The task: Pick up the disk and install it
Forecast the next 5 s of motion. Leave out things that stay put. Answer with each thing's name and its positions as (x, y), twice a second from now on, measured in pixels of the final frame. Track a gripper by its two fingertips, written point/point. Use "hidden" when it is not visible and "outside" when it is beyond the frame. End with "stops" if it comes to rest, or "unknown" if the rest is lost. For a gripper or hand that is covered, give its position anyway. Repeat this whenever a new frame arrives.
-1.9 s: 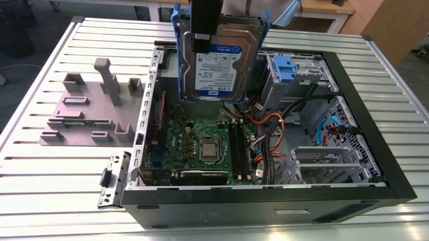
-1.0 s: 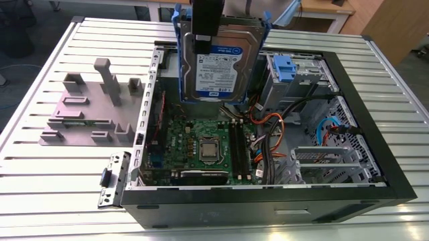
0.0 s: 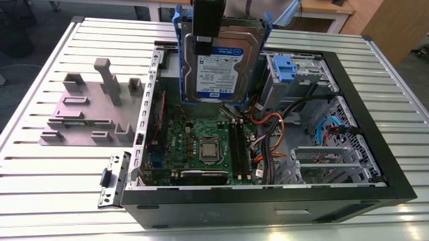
hard disk in blue caddy: (220, 60) (220, 60) (221, 61) (221, 61) (222, 62) (223, 63) (225, 63) (226, 64) (227, 65) stops
gripper: (202, 39)/(202, 52) (203, 39)/(202, 52) (203, 40)/(203, 53) (203, 40)/(203, 53) (204, 41)/(203, 54) (204, 42)/(204, 55) (205, 43)/(205, 56) (207, 44)/(207, 57) (209, 44)/(208, 58) stops

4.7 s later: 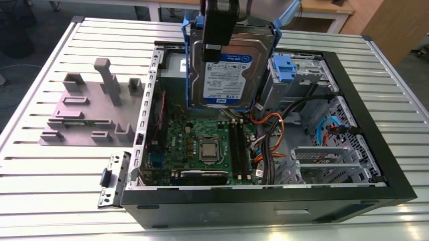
hard disk in blue caddy: (229, 66) (230, 66) (231, 67) (232, 68) (233, 68) (234, 69) (235, 69) (236, 70) stops
gripper: (210, 45)/(210, 58) (211, 46)/(211, 59) (212, 46)/(212, 60) (213, 47)/(213, 60) (214, 47)/(214, 61) (215, 48)/(215, 62) (216, 49)/(216, 62) (217, 49)/(217, 63) (218, 50)/(218, 63) stops

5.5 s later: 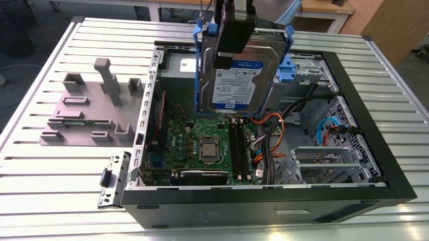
hard disk in blue caddy: (239, 72) (240, 72) (241, 72) (242, 73) (243, 74) (244, 74) (246, 75) (247, 76) (250, 77) (253, 77) (255, 78)
gripper: (221, 51)/(221, 65) (221, 52)/(222, 65) (222, 52)/(223, 66) (223, 53)/(224, 67) (224, 53)/(225, 67) (226, 54)/(226, 68) (227, 54)/(227, 68) (229, 55)/(230, 69) (232, 56)/(233, 70) (235, 56)/(236, 70) (237, 57)/(239, 71)

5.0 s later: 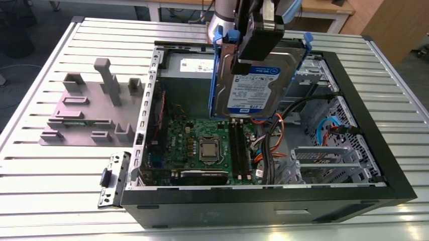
hard disk in blue caddy: (255, 78) (257, 78) (259, 79) (260, 79) (262, 80) (264, 80) (266, 80) (267, 81) (269, 81) (271, 81) (273, 82)
gripper: (237, 57)/(239, 71) (239, 57)/(241, 71) (241, 58)/(243, 71) (243, 58)/(244, 72) (245, 58)/(246, 72) (246, 59)/(248, 73) (248, 59)/(250, 73) (250, 60)/(252, 74) (252, 60)/(254, 74) (254, 61)/(256, 75) (255, 61)/(258, 75)

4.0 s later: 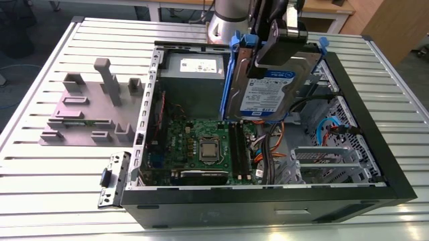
hard disk in blue caddy: (269, 81) (271, 81) (273, 82) (275, 82) (277, 83) (278, 83) (280, 83) (281, 84) (282, 84) stops
gripper: (252, 60)/(254, 74) (254, 61)/(256, 75) (255, 61)/(258, 75) (257, 62)/(260, 76) (259, 62)/(261, 76) (260, 63)/(263, 77) (262, 63)/(265, 77) (263, 63)/(266, 77) (265, 64)/(268, 78) stops

